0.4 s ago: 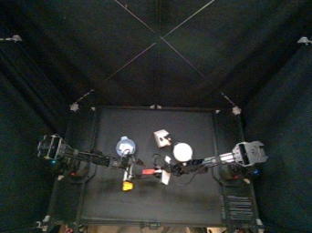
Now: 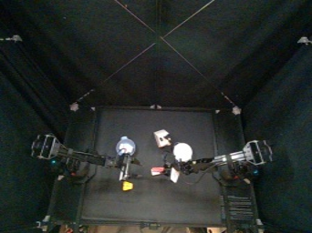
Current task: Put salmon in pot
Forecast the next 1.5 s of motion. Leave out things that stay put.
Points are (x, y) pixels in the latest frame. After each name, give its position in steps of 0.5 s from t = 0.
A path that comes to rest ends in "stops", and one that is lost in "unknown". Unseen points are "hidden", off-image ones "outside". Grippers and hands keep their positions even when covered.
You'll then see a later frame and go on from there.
red salmon piece: (158, 170) (179, 154) (184, 150) (182, 156)
robot's right gripper: (160, 171) (181, 158) (188, 151) (187, 152)

